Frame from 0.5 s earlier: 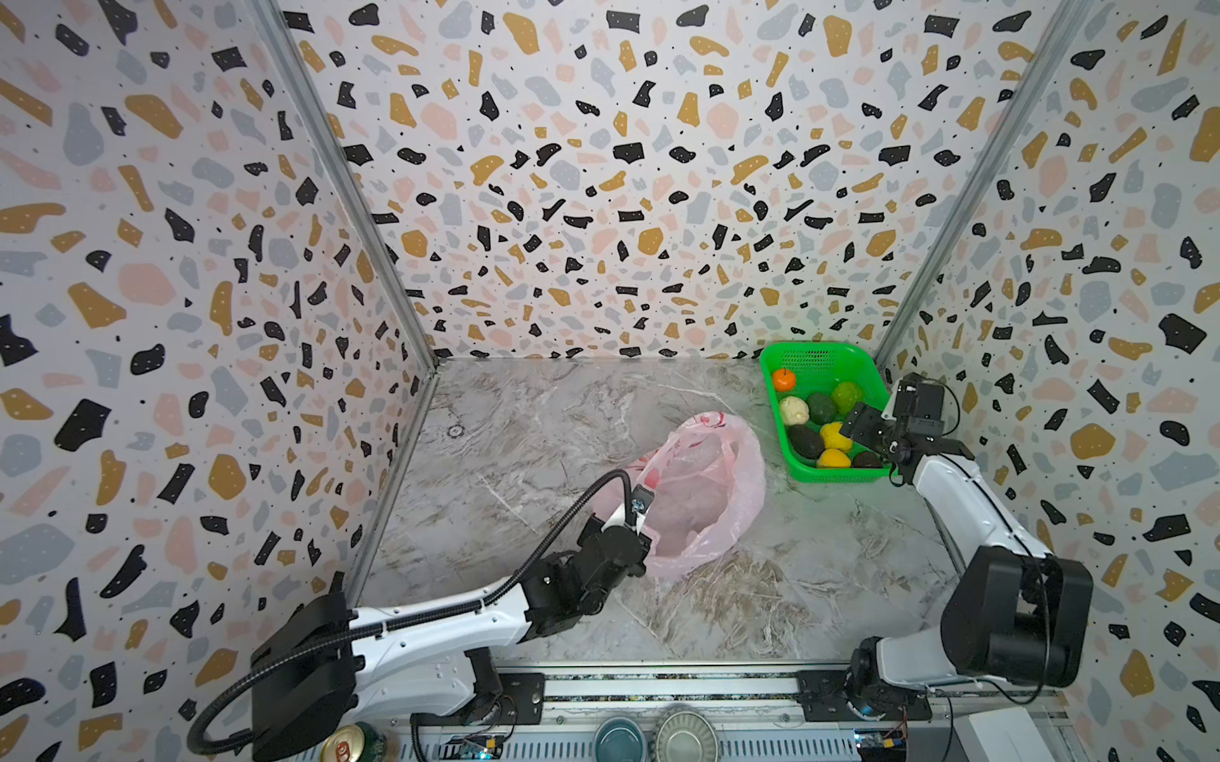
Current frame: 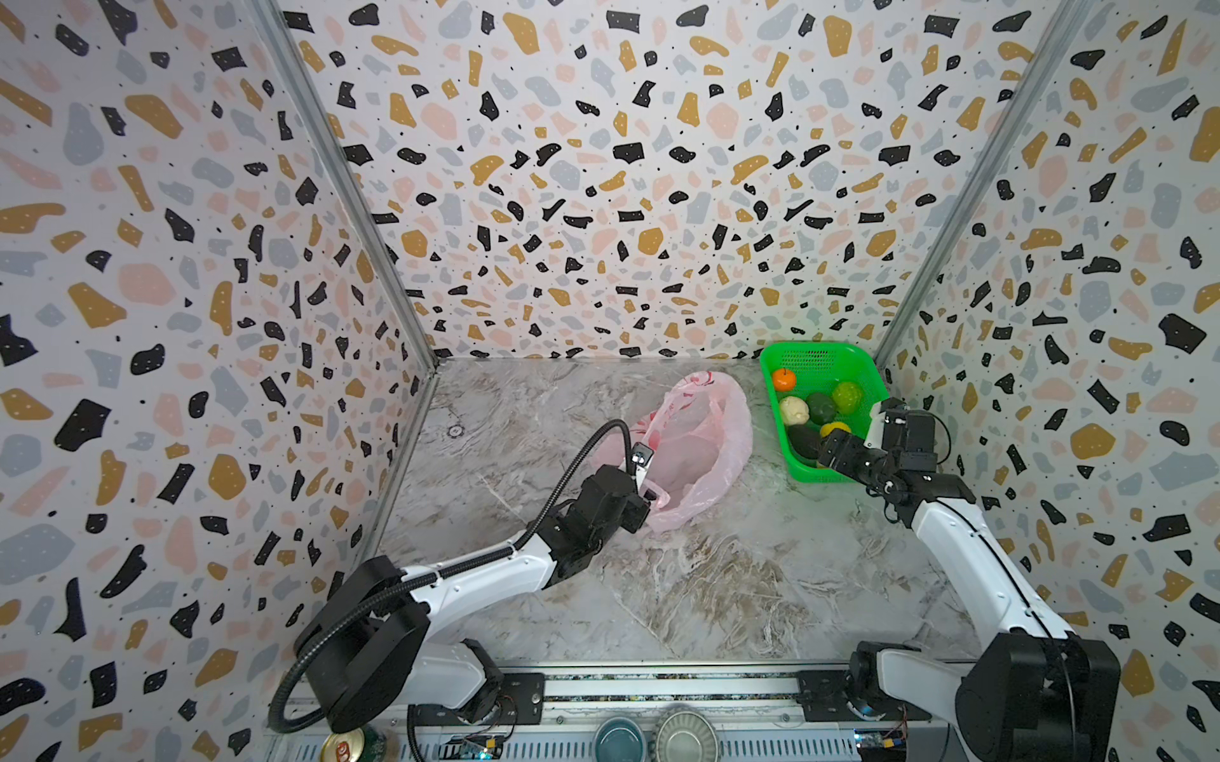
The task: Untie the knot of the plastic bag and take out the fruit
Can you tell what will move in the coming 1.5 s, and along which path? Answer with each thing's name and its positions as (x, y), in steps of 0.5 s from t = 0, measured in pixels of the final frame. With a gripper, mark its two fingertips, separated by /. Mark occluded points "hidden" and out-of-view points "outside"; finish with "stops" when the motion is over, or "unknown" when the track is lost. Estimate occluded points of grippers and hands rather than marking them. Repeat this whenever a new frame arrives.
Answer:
left gripper: (646, 497)/(654, 503) (599, 488)/(656, 514) (526, 478)/(587, 480) (476, 480)/(537, 476)
right gripper: (818, 457)/(837, 431) (804, 455)/(827, 429) (795, 476)/(823, 455) (784, 469)/(838, 458)

